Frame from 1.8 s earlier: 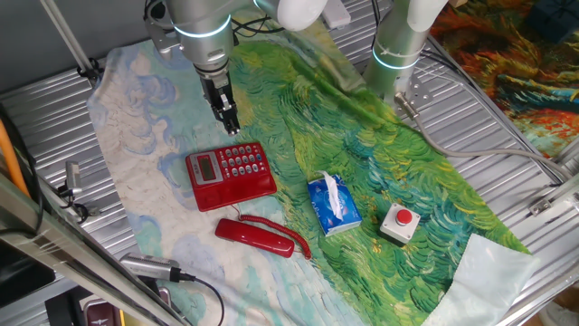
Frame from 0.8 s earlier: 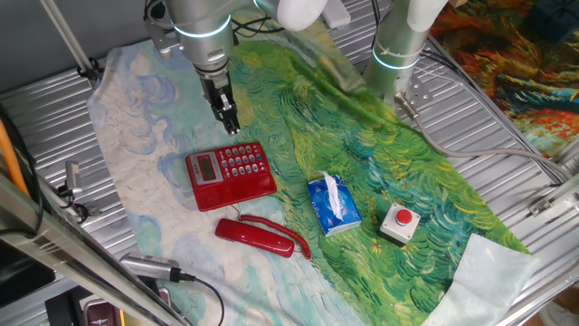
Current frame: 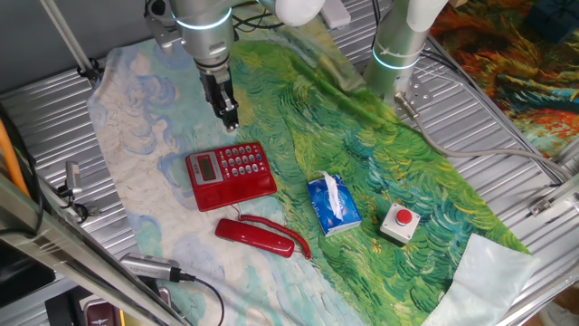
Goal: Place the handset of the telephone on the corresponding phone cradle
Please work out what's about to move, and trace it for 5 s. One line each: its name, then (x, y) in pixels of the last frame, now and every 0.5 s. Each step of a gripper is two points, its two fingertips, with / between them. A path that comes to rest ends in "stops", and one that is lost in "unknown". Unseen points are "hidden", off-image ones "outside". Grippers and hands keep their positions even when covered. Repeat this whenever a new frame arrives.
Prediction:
gripper: (230, 131)/(218, 114) (224, 125)/(223, 123) (221, 132)/(221, 132) (214, 150)/(214, 150) (214, 152)/(214, 152) (205, 162)/(205, 162) (195, 176)/(195, 176) stops

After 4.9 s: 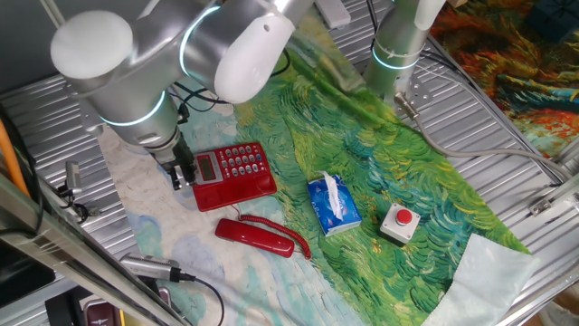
gripper: (191, 178)/(191, 178) (192, 177)/(192, 177) (190, 179)/(190, 179) (192, 178)/(192, 178) (192, 178)/(192, 178) (191, 179)/(191, 179) (192, 178)/(192, 178) (192, 179)/(192, 179) (204, 196)/(204, 196) (222, 215)/(222, 215) (234, 228)/(234, 228)

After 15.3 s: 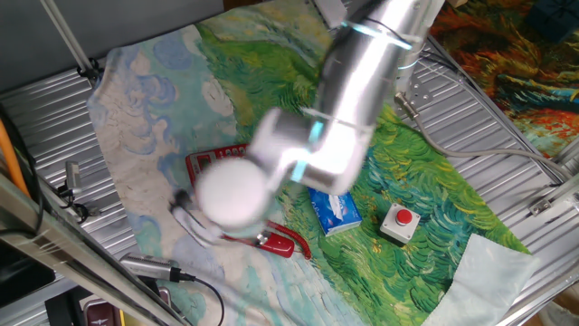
gripper: (248, 230)/(248, 230) (249, 232)/(249, 232) (250, 232)/(250, 232) (250, 232)/(250, 232) (251, 236)/(248, 229) (252, 239)/(247, 225) (252, 241)/(246, 222) stops

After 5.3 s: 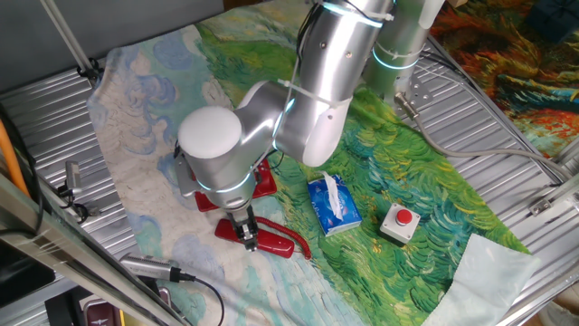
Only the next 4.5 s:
gripper: (252, 245)/(245, 225) (252, 245)/(246, 225) (252, 244)/(246, 225) (252, 241)/(247, 226) (249, 234)/(249, 232) (249, 237)/(247, 231) (252, 249)/(243, 222) (252, 250)/(243, 223) (252, 244)/(246, 227) (253, 241)/(247, 225)

